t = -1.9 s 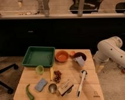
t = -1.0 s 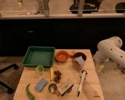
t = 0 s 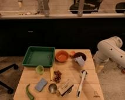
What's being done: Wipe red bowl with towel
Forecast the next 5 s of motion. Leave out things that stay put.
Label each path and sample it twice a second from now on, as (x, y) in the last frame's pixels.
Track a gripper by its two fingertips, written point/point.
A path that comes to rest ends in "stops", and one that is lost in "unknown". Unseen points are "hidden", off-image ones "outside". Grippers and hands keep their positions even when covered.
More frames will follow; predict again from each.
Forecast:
robot's right gripper: (97, 72)/(94, 58) (97, 72)/(94, 58) (97, 72)/(94, 58) (98, 74)/(94, 60) (90, 77)/(86, 63) (86, 75)/(82, 62) (84, 72)/(79, 60) (83, 70)/(79, 59) (82, 69)/(78, 58) (82, 68)/(78, 57) (81, 68)/(77, 57)

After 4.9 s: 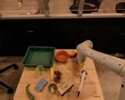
robot's right gripper: (81, 68)/(77, 57) (81, 68)/(77, 57) (81, 66)/(77, 58) (80, 63)/(79, 61) (79, 62)/(79, 61) (80, 60)/(79, 60) (80, 58)/(80, 57) (81, 56)/(80, 56) stops

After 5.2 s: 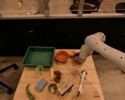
light blue-gray towel: (80, 59) (80, 59) (76, 59) (68, 58) (63, 57) (62, 57) (60, 59) (62, 59) (60, 58) (58, 60) (58, 59)
robot's right gripper: (81, 57)/(81, 56) (81, 57)/(81, 56) (77, 57)/(77, 56) (67, 56)/(67, 56) (64, 54)/(64, 54) (61, 55)/(61, 54) (61, 59)/(61, 58) (63, 58)/(63, 58) (62, 57)/(61, 57) (60, 61)/(60, 60) (63, 60)/(63, 60)

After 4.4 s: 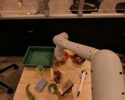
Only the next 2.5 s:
light blue-gray towel: (58, 60) (58, 59) (58, 59) (57, 58) (59, 58) (61, 57)
robot's right gripper: (60, 60)/(59, 59) (63, 61)/(63, 61) (62, 59)/(62, 58) (59, 59)/(58, 58) (63, 61)/(62, 60) (63, 58)/(62, 58)

